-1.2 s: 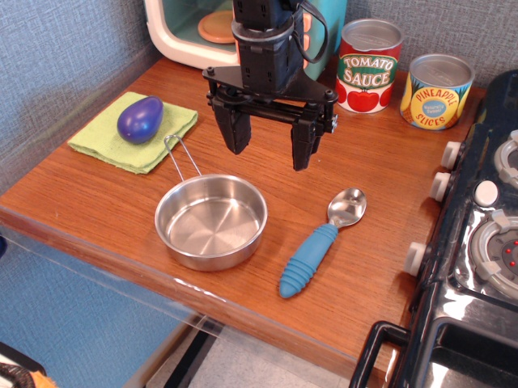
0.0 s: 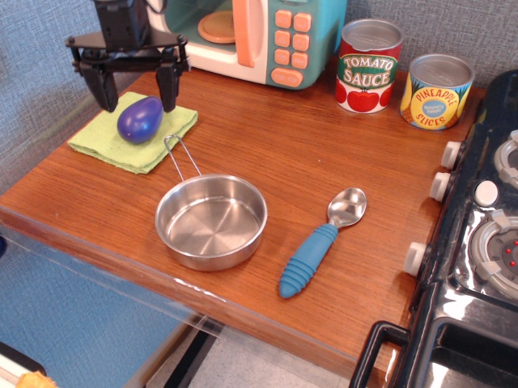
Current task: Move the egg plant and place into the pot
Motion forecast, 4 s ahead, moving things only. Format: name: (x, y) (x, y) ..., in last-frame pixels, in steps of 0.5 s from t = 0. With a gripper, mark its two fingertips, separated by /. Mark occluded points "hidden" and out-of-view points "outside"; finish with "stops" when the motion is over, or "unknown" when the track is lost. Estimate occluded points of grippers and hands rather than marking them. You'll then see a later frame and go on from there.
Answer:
purple toy eggplant: (141, 120) (143, 119) (151, 114) (158, 111) (198, 103) (231, 154) (226, 192) (215, 217) (208, 232)
black robot gripper: (110, 111)/(169, 112) (110, 122)/(167, 124) (121, 127)/(176, 132) (133, 129)/(179, 131) (169, 122)/(221, 129) (199, 173)/(252, 186) (199, 182)/(256, 197) (193, 172)/(255, 187) (189, 167)/(254, 181)

